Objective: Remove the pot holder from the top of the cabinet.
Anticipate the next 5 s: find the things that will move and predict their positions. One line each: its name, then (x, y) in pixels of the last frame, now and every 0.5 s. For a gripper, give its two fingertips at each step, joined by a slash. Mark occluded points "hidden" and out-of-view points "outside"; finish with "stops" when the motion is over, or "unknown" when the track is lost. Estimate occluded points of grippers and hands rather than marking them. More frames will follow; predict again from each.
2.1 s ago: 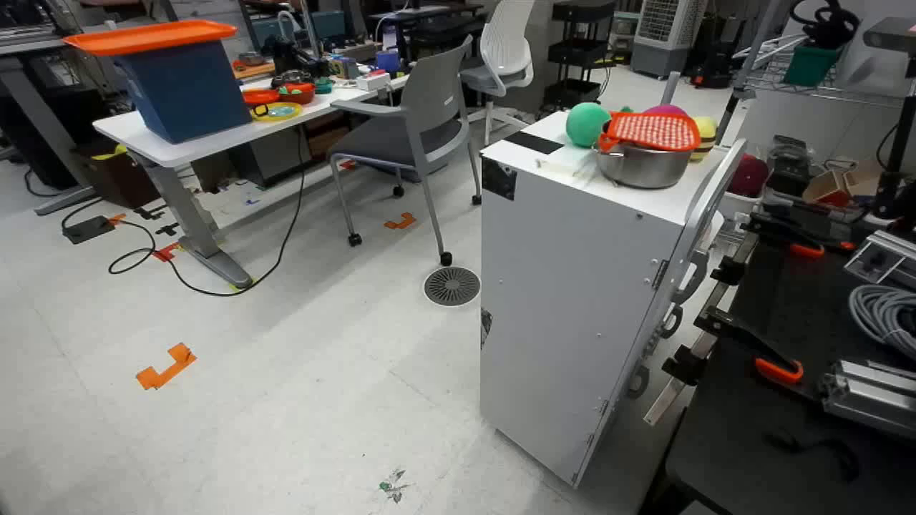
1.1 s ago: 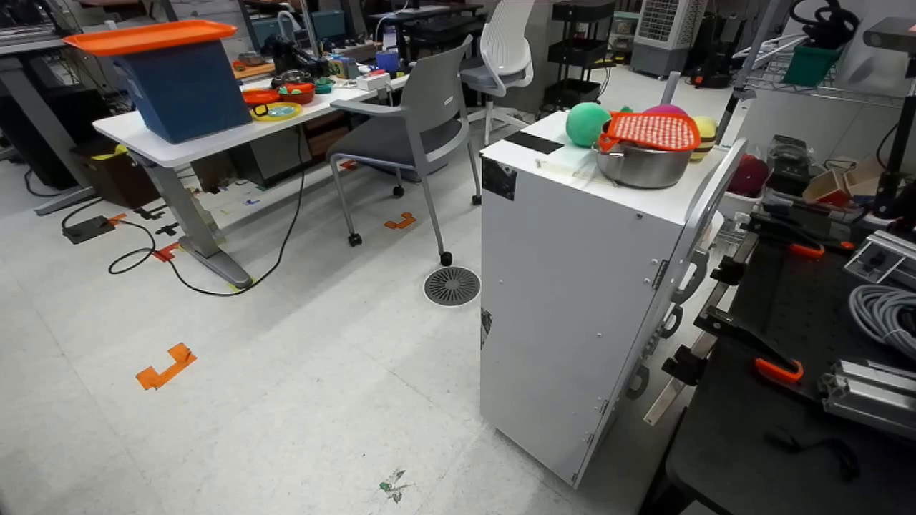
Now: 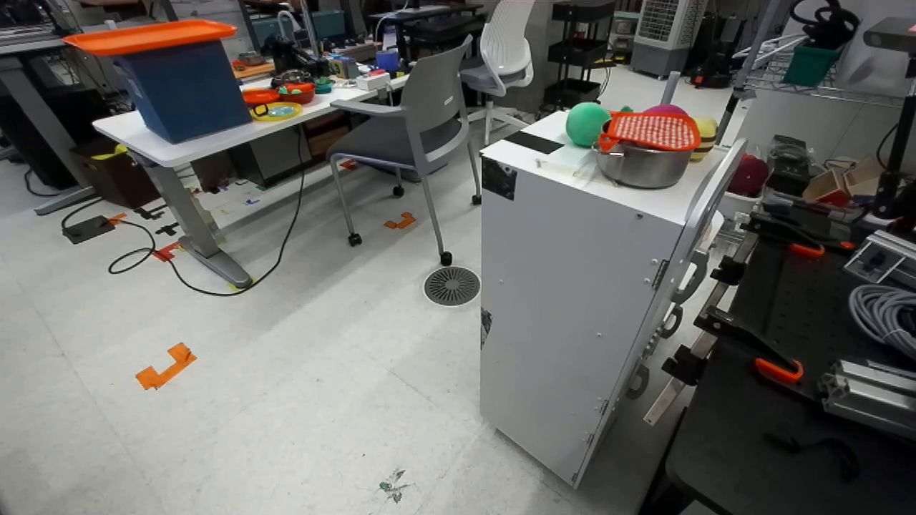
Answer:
gripper: outside outside outside outside outside/(748, 23) (719, 3)/(740, 33) (719, 6)/(739, 35) (670, 30)/(687, 60) (616, 65)/(631, 97) (603, 89)/(628, 119) (607, 97)/(639, 125)

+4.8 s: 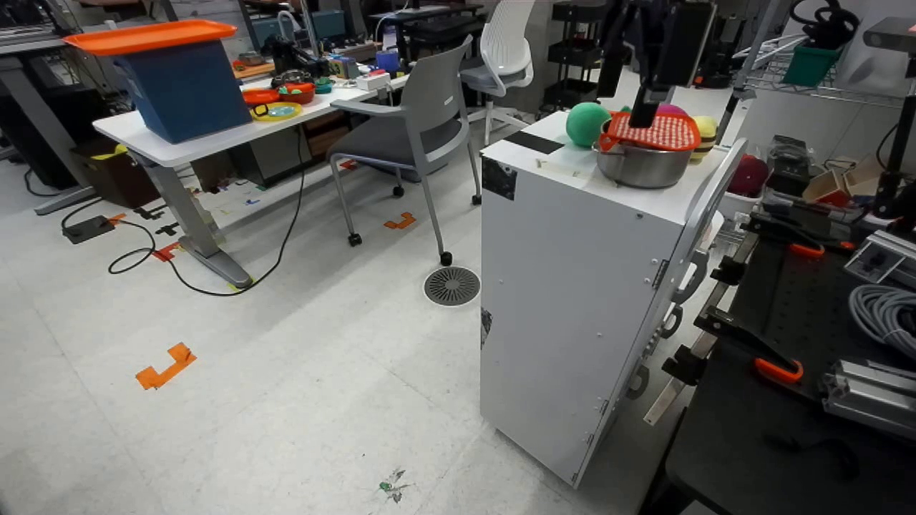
gripper: (605, 97)/(637, 126) (606, 90)/(637, 117) (613, 86)/(645, 111) (618, 103)/(655, 127) (610, 99)/(651, 123) (608, 96)/(652, 120) (606, 94)/(653, 118) (615, 101)/(660, 124) (616, 100)/(660, 123) (599, 118)/(644, 143) (586, 138)/(628, 163)

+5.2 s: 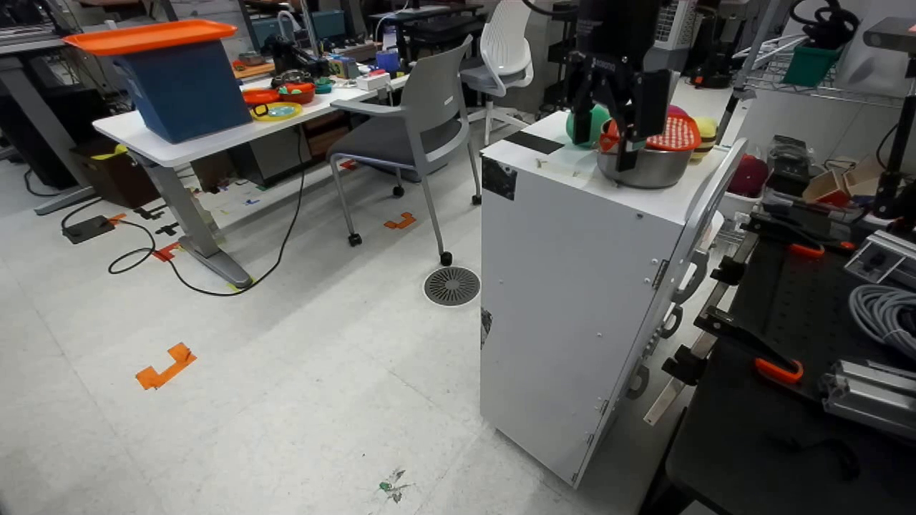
gripper: (582, 143)/(623, 168) (581, 150)/(609, 169) (589, 160)/(594, 163) (588, 148)/(592, 151) (579, 127)/(608, 145) (579, 119)/(623, 146) (587, 123)/(630, 150) (596, 137)/(623, 154) (608, 147)/(610, 148) (605, 144)/(605, 144) (603, 112)/(604, 112)

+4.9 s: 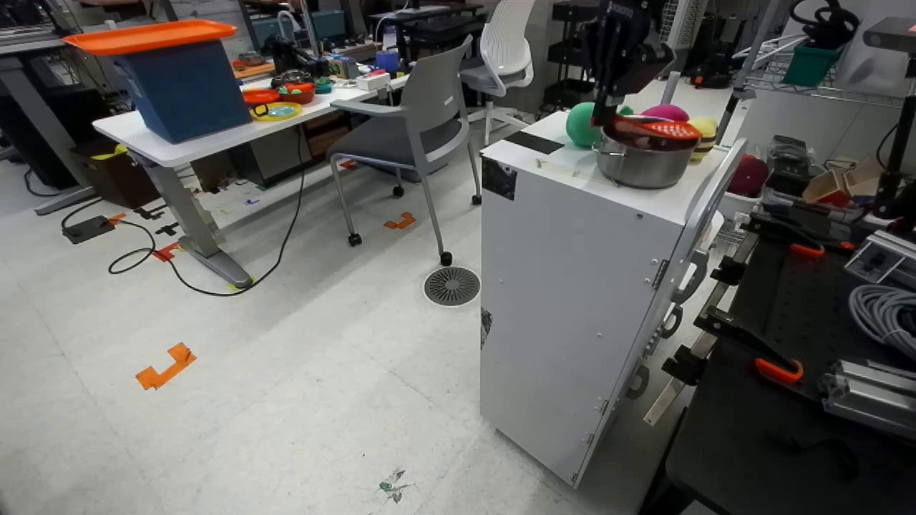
orange patterned pot holder: (653, 129) (653, 110) (670, 89) (690, 68) (713, 46) (725, 55) (717, 80) (717, 78) (721, 70) (734, 56) (745, 42)
gripper: (601, 122)/(602, 123) (618, 84)/(618, 84) (647, 44)/(647, 44) (665, 18)/(665, 18) outside (710, 4)/(710, 4) (700, 41)/(700, 41) (703, 38)/(703, 38) (711, 32)/(711, 32) (724, 16)/(723, 16) (742, 3)/(742, 3)

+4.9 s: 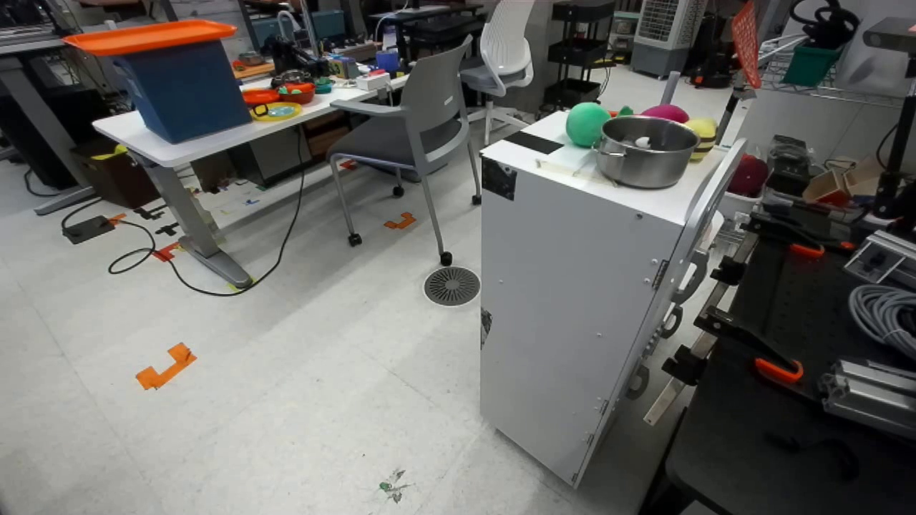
orange patterned pot holder: (747, 40) (728, 55) (719, 60) (720, 59) (719, 56) hidden (643, 378) (647, 385) stops
gripper: (742, 2)/(742, 2) (722, 17)/(722, 17) (708, 22)/(708, 22) (711, 20)/(710, 20) (709, 18)/(709, 18) (712, 13)/(698, 13) (722, 7)/(692, 7) (707, 15)/(684, 19) (684, 8)/(671, 14) outside outside

